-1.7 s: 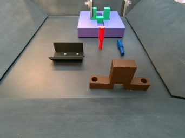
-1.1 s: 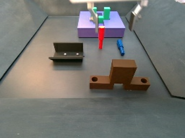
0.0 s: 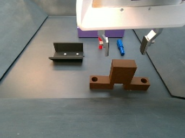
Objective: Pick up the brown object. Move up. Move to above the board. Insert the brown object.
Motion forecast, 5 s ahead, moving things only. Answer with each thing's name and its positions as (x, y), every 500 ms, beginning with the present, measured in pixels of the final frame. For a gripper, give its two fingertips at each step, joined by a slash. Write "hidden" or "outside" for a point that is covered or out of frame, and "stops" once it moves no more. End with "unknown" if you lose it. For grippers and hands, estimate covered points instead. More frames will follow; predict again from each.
brown T-shaped block with two holes: (121, 75) (121, 75) (121, 75) (121, 75) (121, 75) (121, 75) (124, 75) (123, 72) (121, 70) (125, 60) (133, 35)
gripper: (106, 53)/(140, 52) (106, 54)/(138, 54) (111, 63)/(142, 63) (108, 69)/(139, 70) (108, 72)/(137, 73) (109, 74)/(138, 74) (117, 73)/(130, 73) (114, 71)/(127, 71) (113, 68)/(125, 68) (115, 66)/(129, 66) (121, 36)/(138, 36)

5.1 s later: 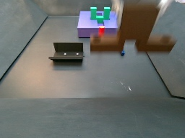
brown T-shaped block with two holes: (135, 30) hidden hidden hidden hidden hidden hidden hidden (98, 1) (95, 2) (91, 4)
gripper: (124, 26)/(143, 26) outside outside outside outside outside outside outside outside outside outside

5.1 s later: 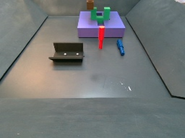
brown T-shaped block with two holes: (90, 4) (94, 5) (97, 6) (100, 6) (101, 6) (101, 6) (102, 9) (102, 10) (102, 11) stops
gripper: outside outside outside outside outside outside outside/(100, 1) (100, 0)/(100, 2) (100, 2)/(100, 4) (100, 3)/(100, 6) (99, 5)/(100, 8)

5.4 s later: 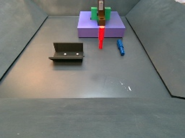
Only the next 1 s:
gripper: (99, 6)/(100, 8) (99, 6)/(99, 9) (99, 9)/(99, 12)

